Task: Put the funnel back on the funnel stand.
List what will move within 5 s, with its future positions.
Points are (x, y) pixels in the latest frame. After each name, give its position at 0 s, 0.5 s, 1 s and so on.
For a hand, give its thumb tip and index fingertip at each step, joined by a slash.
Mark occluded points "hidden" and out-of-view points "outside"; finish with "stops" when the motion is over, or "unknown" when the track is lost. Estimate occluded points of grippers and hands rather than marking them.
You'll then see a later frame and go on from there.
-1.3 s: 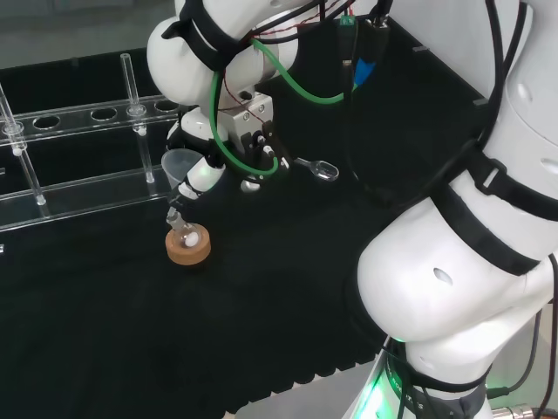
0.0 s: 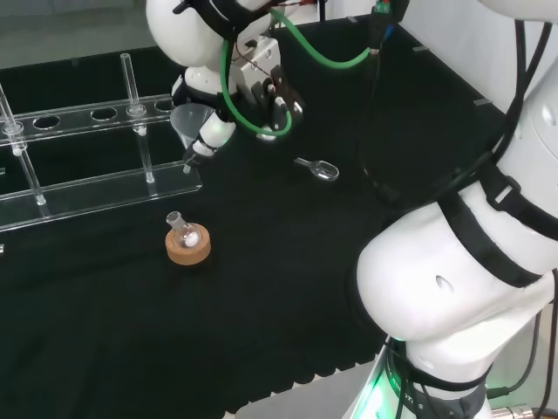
translucent plastic funnel: (192, 129) (194, 95) (196, 67) (191, 58) (176, 45) (170, 56) (166, 68) (163, 69) (163, 83) (162, 84) (162, 90)
robot hand: (187, 161)/(183, 138) (194, 129)/(186, 105) (196, 104)/(187, 79) (194, 97)/(183, 71) (180, 81)/(169, 57) (174, 90)/(162, 67) (170, 101)/(159, 77) (167, 104)/(156, 79) (173, 112)/(158, 88) (171, 113)/(157, 90) (171, 117)/(155, 93)

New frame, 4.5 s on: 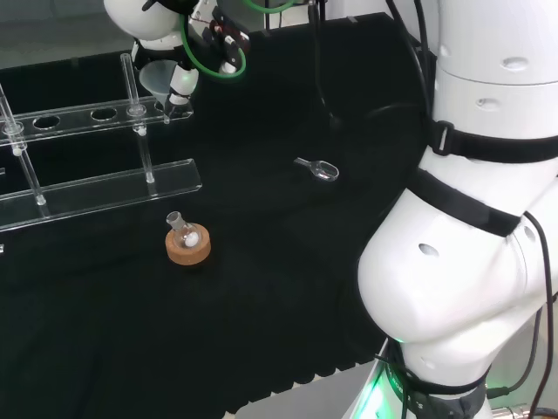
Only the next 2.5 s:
translucent plastic funnel: (162, 84) (162, 90) (163, 89) (163, 95) stops
robot hand: (171, 113)/(157, 90) (171, 117)/(155, 93) (172, 114)/(153, 90) (167, 113)/(141, 73) (166, 100)/(136, 56) (166, 90)/(132, 42)

